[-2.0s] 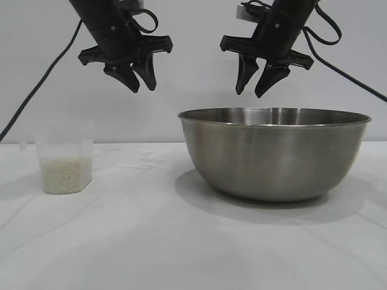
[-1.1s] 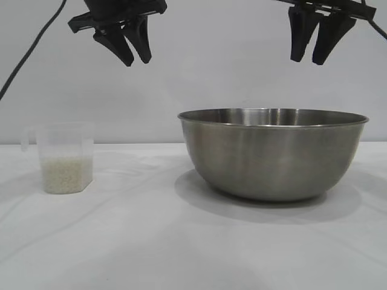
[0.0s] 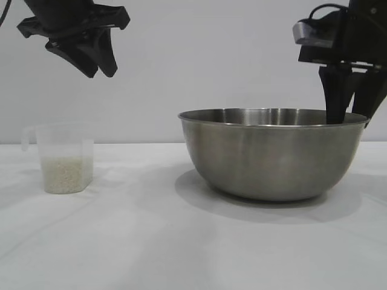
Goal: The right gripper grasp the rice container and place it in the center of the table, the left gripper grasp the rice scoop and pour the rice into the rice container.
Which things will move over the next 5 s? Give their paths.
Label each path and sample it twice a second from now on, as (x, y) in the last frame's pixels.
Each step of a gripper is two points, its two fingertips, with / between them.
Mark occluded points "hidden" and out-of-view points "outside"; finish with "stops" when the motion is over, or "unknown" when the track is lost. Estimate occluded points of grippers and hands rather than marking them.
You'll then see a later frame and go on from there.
stainless steel bowl: (274, 152) (276, 154) (255, 157) (247, 157) (240, 158) stops
left gripper: (91, 76)/(111, 76) (92, 74)/(111, 74) (93, 74)/(112, 74) (93, 74)/(112, 74) (93, 74)/(112, 74) (93, 74)/(112, 73) (93, 72)/(113, 71) (94, 70)/(113, 69) (94, 68)/(113, 67) (94, 67)/(113, 67) (94, 61)/(113, 60)
right gripper: (334, 126)/(362, 127) (342, 140)/(353, 139) (322, 142)/(331, 140) (315, 142)/(324, 141) (307, 141)/(318, 139) (290, 128)/(321, 127) (310, 86)/(342, 83) outside outside outside outside

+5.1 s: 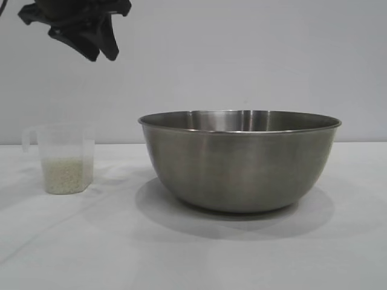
clear plastic measuring cup: (64, 157) (64, 157) (64, 157) (64, 157) (64, 157) (64, 157) (64, 157) (71, 156) (80, 155) (102, 120) (141, 78)
left gripper: (94, 60)/(113, 59) (75, 32)/(96, 34) (18, 51)/(30, 50) (1, 119)/(11, 115) (4, 143)/(12, 141) (25, 149)/(35, 148) (35, 148)/(48, 148) (42, 139)/(52, 141) (47, 127)/(52, 130) (83, 86)/(85, 93) (132, 40)/(127, 48)

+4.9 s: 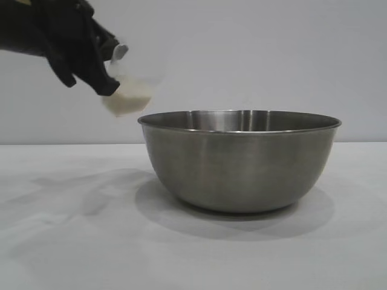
clear plastic measuring cup: (133, 83) (167, 66) (180, 74) (194, 82) (200, 85) (203, 86) (204, 80) (207, 51) (149, 50) (100, 114) (97, 132)
left gripper: (119, 45)/(115, 54) (170, 24)/(164, 31) (190, 31)/(185, 39) (211, 38)/(207, 46) (225, 41)/(220, 50) (237, 45)/(230, 55) (233, 41)/(227, 52) (208, 21)/(201, 30) (134, 26)/(129, 42) (88, 91)/(80, 103) (82, 111)/(75, 121)

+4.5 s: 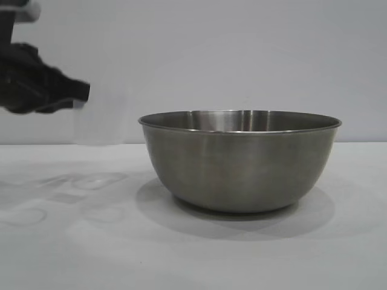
clear plastic measuring cup: (100, 114) (97, 131) (95, 148) (94, 154) stops
left gripper: (88, 91)/(80, 103) (82, 111)/(75, 120) (76, 131)/(71, 138) (63, 141)/(59, 150) (45, 104)/(43, 122) (16, 75)/(9, 91) (11, 43)/(5, 54) (7, 12)/(0, 18) outside outside outside

